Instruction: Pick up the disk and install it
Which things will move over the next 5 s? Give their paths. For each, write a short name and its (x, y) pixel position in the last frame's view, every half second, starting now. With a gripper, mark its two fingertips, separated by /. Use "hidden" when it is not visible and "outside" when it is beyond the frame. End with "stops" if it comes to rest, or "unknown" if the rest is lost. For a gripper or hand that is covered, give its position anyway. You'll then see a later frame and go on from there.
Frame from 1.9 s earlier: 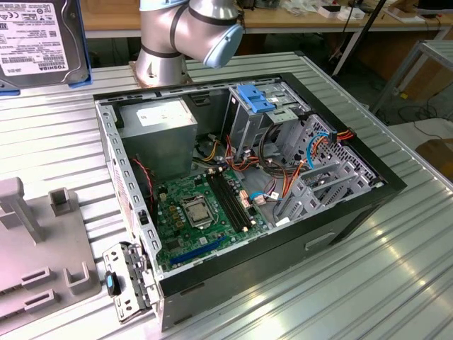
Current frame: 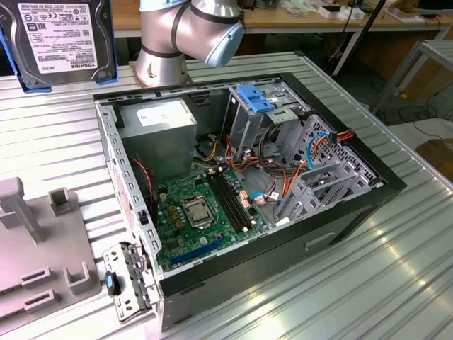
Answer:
hard disk in blue caddy: (57, 14) (72, 14) (87, 13) (102, 12) (116, 12) (130, 11) (144, 11) (158, 11) (166, 13) (173, 16) (180, 20)

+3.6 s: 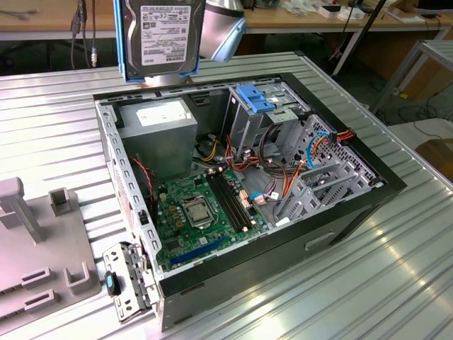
hard disk in blue caddy: (161, 11) (167, 14) (174, 17) (181, 20) (188, 23) (196, 28) (205, 33) (214, 38) (219, 41) stops
gripper: outside outside outside outside outside outside/(184, 0) outside/(207, 12) (201, 2)/(213, 13) stops

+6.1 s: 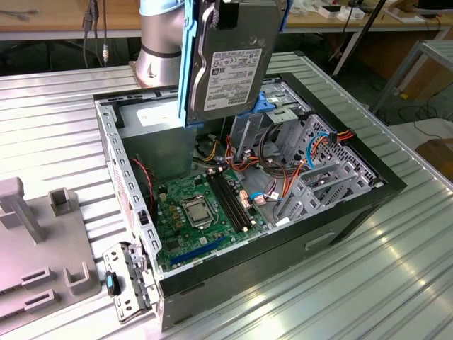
hard disk in blue caddy: (231, 55) (237, 63) (245, 68) (251, 68) (252, 68) (258, 69) (271, 71) (278, 78) (285, 88) (291, 97) (305, 101)
gripper: (214, 15)/(227, 28) (220, 22)/(235, 36) (229, 29)/(244, 43) (236, 29)/(250, 43) (237, 29)/(251, 44) (245, 31)/(259, 46) (258, 33)/(273, 47) (264, 34)/(278, 48) (272, 45)/(287, 59) (285, 60)/(301, 76) (308, 68)/(324, 83)

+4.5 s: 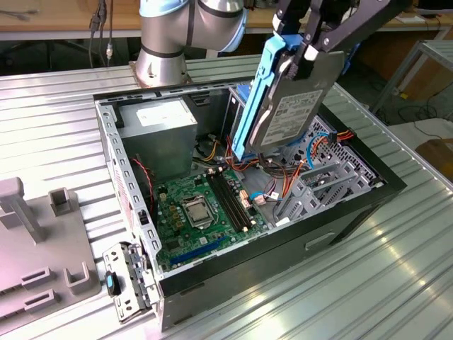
hard disk in blue caddy: (291, 97) (305, 101) (318, 105) (332, 108) (341, 112) (344, 114) (346, 117) (348, 119) (349, 120) (350, 124) (351, 131)
gripper: (285, 60)/(301, 76) (308, 68)/(324, 83) (325, 75)/(341, 90) (336, 77)/(352, 91) (345, 80)/(360, 94) (347, 84)/(361, 98) (352, 86)/(366, 99) (354, 90)/(368, 104) (354, 92)/(368, 105) (354, 92)/(368, 106) (355, 101)/(369, 115)

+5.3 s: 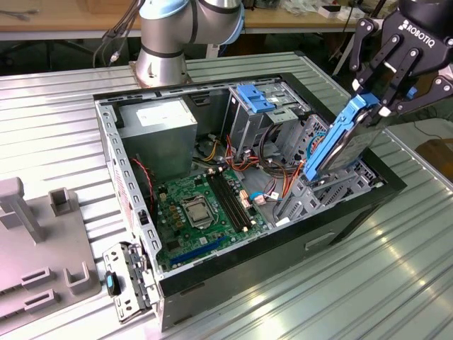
hard disk in blue caddy: (350, 135) (349, 137) (347, 140) stops
gripper: (355, 106)/(369, 120) (354, 109)/(368, 123) (352, 113)/(366, 126) (351, 115)/(364, 129) stops

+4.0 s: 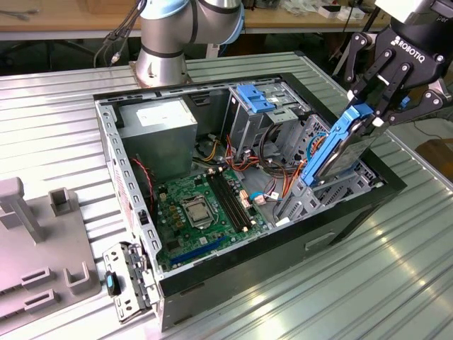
hard disk in blue caddy: (346, 142) (346, 143) (345, 143) (345, 144) (345, 144) (344, 146) (342, 148) (340, 151) (339, 153) (337, 156) (335, 158)
gripper: (351, 115)/(364, 129) (351, 116)/(364, 129) (350, 118)/(363, 131) (351, 117)/(364, 130) (350, 117)/(363, 130) (350, 118)/(362, 132) (348, 120)/(361, 133) (346, 124)/(359, 137) (344, 127)/(357, 140) (342, 130)/(354, 143) (340, 133)/(352, 146)

